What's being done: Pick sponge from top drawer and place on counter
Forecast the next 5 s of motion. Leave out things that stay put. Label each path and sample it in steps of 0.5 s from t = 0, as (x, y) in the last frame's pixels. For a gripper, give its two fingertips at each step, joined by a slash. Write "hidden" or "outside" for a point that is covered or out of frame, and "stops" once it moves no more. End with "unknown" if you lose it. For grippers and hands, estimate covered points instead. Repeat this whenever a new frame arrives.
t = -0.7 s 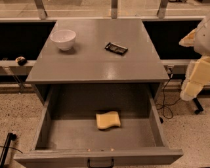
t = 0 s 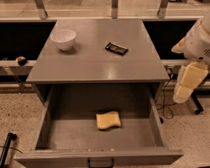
robot gripper: (178, 100)/(172, 50) (160, 119)/(154, 72) (152, 125)/(147, 79) (146, 127)/(142, 81) (129, 136)/(123, 88) (116, 142)/(109, 94) (115, 140)/(110, 95) (112, 139)/(109, 100) (108, 136)/(106, 107) (104, 131)/(104, 111) (103, 128)/(103, 110)

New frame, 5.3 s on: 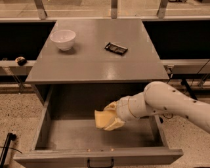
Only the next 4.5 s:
yellow sponge: (109, 119) (120, 103) (125, 82) (119, 70) (116, 65) (104, 61) (90, 58) (85, 58) (86, 56) (84, 59)
robot gripper: (105, 129)/(104, 109) (116, 115)/(115, 93) (120, 92)/(120, 73) (114, 80)/(115, 62) (111, 74)/(113, 57) (98, 68)/(103, 54) (83, 64)/(89, 52) (79, 64)/(86, 51) (80, 62)/(86, 50) (77, 68)/(88, 44)

